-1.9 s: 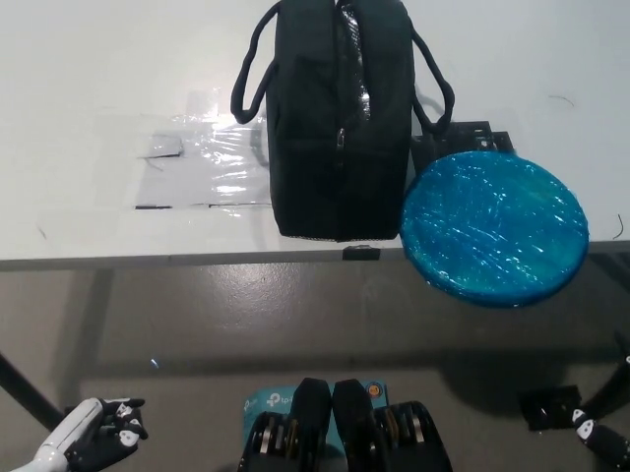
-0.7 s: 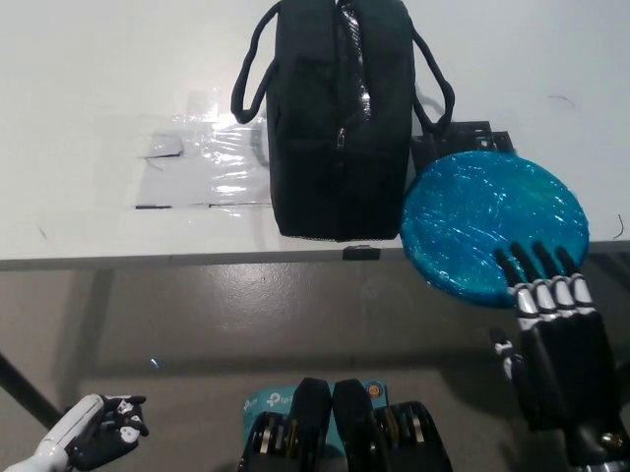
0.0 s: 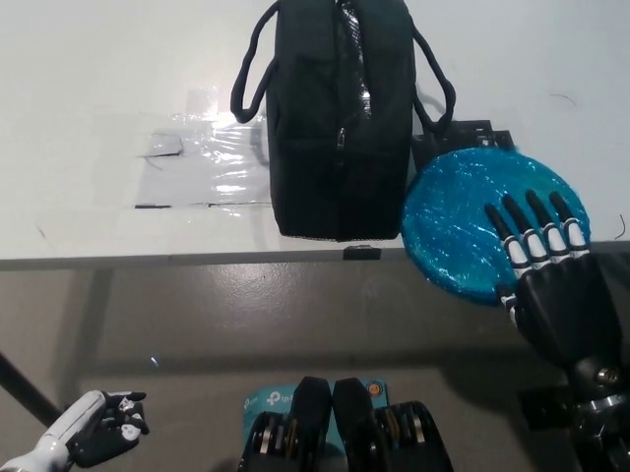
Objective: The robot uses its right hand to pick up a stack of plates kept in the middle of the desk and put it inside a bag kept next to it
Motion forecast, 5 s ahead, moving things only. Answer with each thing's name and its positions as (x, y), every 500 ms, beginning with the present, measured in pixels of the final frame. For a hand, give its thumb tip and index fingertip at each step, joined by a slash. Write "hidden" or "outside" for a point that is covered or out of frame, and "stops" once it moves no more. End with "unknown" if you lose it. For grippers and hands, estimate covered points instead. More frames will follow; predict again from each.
blue plastic-wrapped plate stack: (496, 226) (496, 225) (497, 226) (496, 224) (491, 219) (473, 209) (473, 200) (501, 178) (567, 162) (600, 75) (529, 17)
left robot hand: (146, 395)/(129, 398) (146, 394)/(128, 397) (144, 396)/(127, 400) (143, 399)/(126, 403) (143, 403)/(125, 404) (145, 404)/(127, 406) (147, 407)/(129, 407) (151, 409)/(130, 408) (151, 409)/(130, 408) (149, 416)/(129, 415) (143, 420)/(125, 419)
right robot hand: (499, 283)/(488, 206) (474, 322)/(470, 243) (477, 326)/(471, 245) (495, 306)/(485, 242) (504, 290)/(490, 235) (492, 286)/(477, 227) (486, 274)/(482, 219) (500, 246)/(520, 202) (550, 223)/(594, 192) (618, 115)/(628, 84) (561, 24)/(600, 18)

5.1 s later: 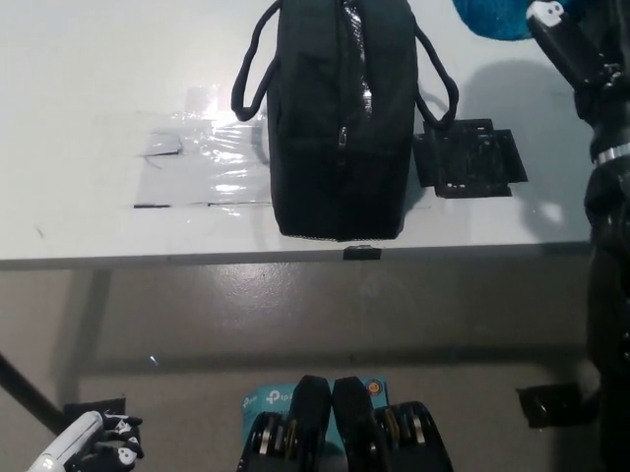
blue plastic-wrapped plate stack: (510, 2) (423, 14) (383, 31) (367, 30) (307, 33) (344, 36) (328, 43) (325, 46) (337, 58) stops
left robot hand: (142, 421)/(124, 420) (140, 428)/(123, 428) (141, 432)/(123, 432) (142, 431)/(124, 432) (144, 431)/(126, 431) (143, 432)/(125, 432) (144, 435)/(126, 434) (144, 444)/(126, 444) (149, 450)/(129, 449) stops
right robot hand: (545, 0)/(593, 0) (438, 11)/(486, 0) (383, 37)/(429, 9) (354, 58)/(394, 21) (292, 59)/(323, 10) (328, 56)/(361, 12) (314, 84)/(345, 15) (301, 76)/(340, 12) outside outside (531, 239)/(556, 175)

